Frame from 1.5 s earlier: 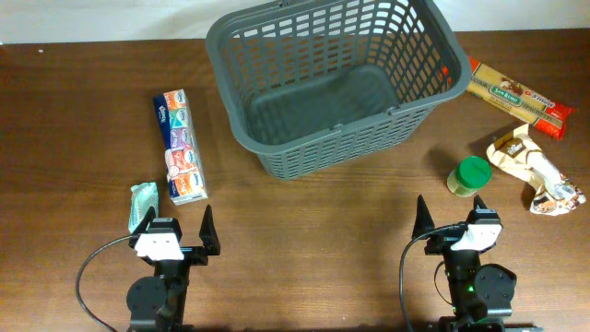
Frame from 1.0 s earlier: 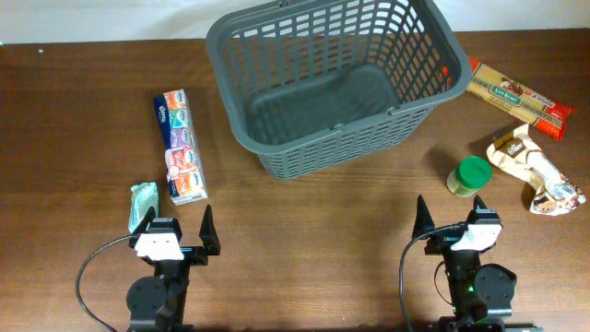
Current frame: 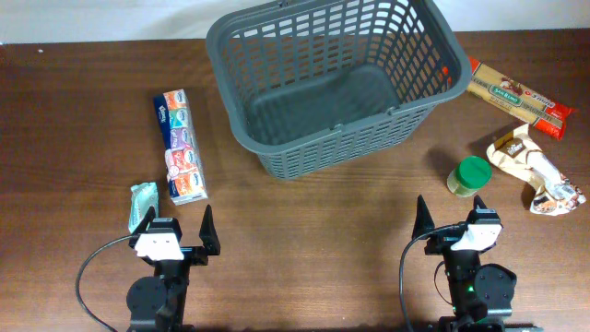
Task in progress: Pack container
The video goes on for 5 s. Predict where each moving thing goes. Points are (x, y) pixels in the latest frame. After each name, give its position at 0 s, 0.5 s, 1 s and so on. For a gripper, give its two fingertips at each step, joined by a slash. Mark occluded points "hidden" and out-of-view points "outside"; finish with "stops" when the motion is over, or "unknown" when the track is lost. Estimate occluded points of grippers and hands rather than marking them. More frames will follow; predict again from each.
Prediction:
robot's left gripper: (159, 209)/(207, 207) (159, 209)/(207, 207) (159, 209)/(207, 207) (159, 209)/(207, 207) (159, 209)/(207, 207) (159, 209)/(207, 207) (159, 209)/(207, 207) (160, 209)/(208, 207) (167, 207)/(215, 208) (195, 202)/(241, 220) (275, 124)/(318, 168)
robot's right gripper: (423, 198)/(471, 198) (423, 198)/(471, 198) (423, 198)/(471, 198) (423, 198)/(471, 198) (424, 196)/(472, 196) (441, 191)/(498, 190) (450, 165)/(512, 156) (453, 147)/(516, 129) (448, 103)/(509, 85) (443, 97)/(503, 78) (443, 88)/(504, 69)

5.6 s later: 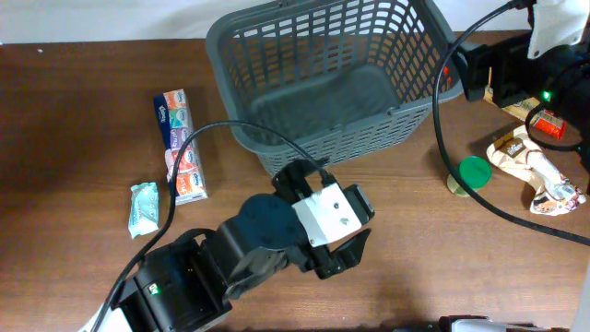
grey plastic basket: (336, 81) (336, 81) (336, 81) (336, 81) (336, 81) (336, 81) (336, 81) (336, 81) (334, 77) (332, 70) (332, 69)
robot's left gripper: (329, 166)/(366, 226) (337, 200)/(368, 261) (334, 208)/(367, 265) (296, 190)/(350, 206) (321, 200)/(331, 202) (325, 188)/(325, 188) (311, 168)/(311, 168) (304, 160)/(304, 160) (294, 151)/(294, 151) (279, 143)/(279, 143) (272, 140)/(272, 140)
robot's right gripper: (453, 45)/(522, 19) (417, 36)/(471, 5) (392, 56)/(432, 36) (410, 55)/(423, 49) (417, 50)/(417, 50) (425, 52)/(425, 52) (427, 60)/(427, 60) (429, 69)/(429, 69) (428, 75)/(428, 75) (428, 78)/(428, 78) (428, 82)/(428, 82)

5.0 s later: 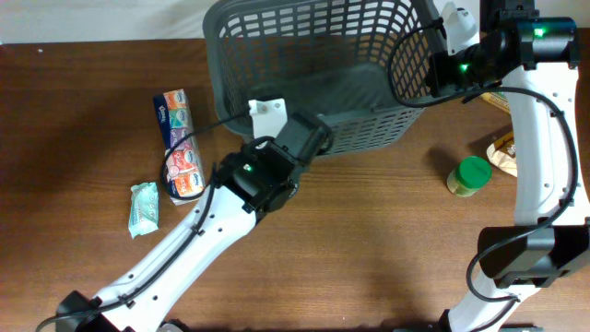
robot's left gripper: (272, 140)/(272, 140) (257, 135)/(257, 135) (251, 132)/(251, 132) (245, 132)/(248, 131) (236, 134)/(256, 129) (236, 130)/(274, 124) (171, 138)/(231, 123) (78, 163)/(135, 129) (87, 165)/(143, 132) stops
robot's right gripper: (428, 82)/(428, 82) (428, 84)/(428, 84) (427, 88)/(427, 88) (427, 88)/(427, 88) (406, 78)/(438, 74) (382, 65)/(419, 58) (514, 29)/(577, 32) (584, 72)/outside (552, 114)/outside (523, 125)/(564, 158) (498, 132)/(538, 161)

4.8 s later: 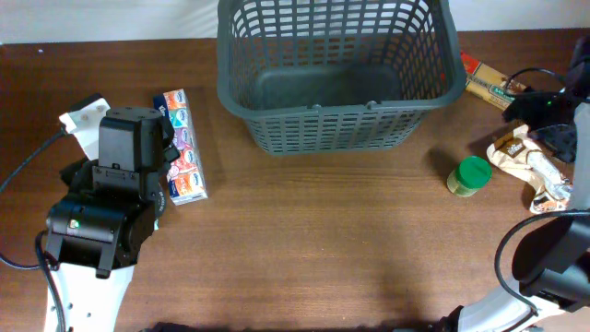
robot's right gripper: (508, 123)/(549, 153) (483, 144)/(520, 173) (473, 149)/(508, 179) (465, 162)/(502, 190) (454, 157)/(492, 181) (457, 163)/(496, 186) (457, 163)/(496, 186) (453, 171)/(491, 194) (452, 170)/(490, 193) (449, 177)/(487, 200) (448, 177)/(486, 200)

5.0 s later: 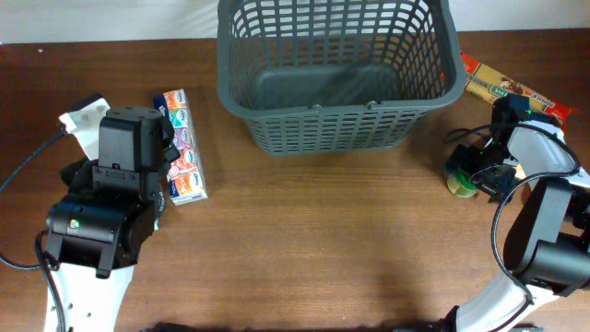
jar with green lid: (469, 176) (470, 177) (480, 175) (526, 148) (572, 122) hidden (382, 26) (378, 56) (375, 86) (375, 96) (375, 96)
robot's right gripper: (448, 177)/(486, 200) (448, 176)/(486, 199) (457, 181)/(477, 193) (460, 180)/(478, 191) (570, 111)/(588, 129) outside (376, 26)/(398, 23) (365, 63)/(385, 61) (368, 95)/(386, 93) (365, 104)/(389, 101) (362, 104)/(392, 100)

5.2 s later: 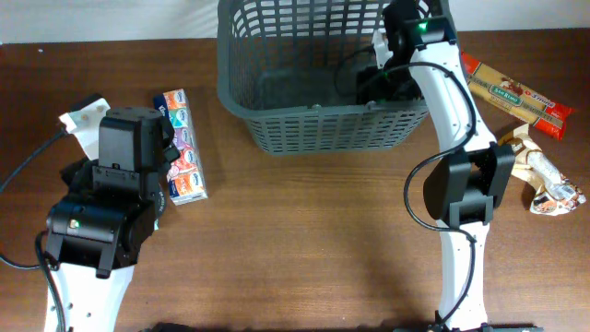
crumpled cream and brown bag: (537, 172) (537, 172) (537, 172) (537, 172) (537, 172) (537, 172) (535, 171) (533, 171) (555, 137) (531, 84) (440, 60)
robot's right gripper: (360, 100)/(391, 96) (397, 23)/(446, 22) outside (588, 126)/outside (566, 146)/(555, 182) (548, 148)/(532, 181) (544, 156)/(530, 188) (536, 164)/(529, 191) (538, 166)/(538, 166) outside outside

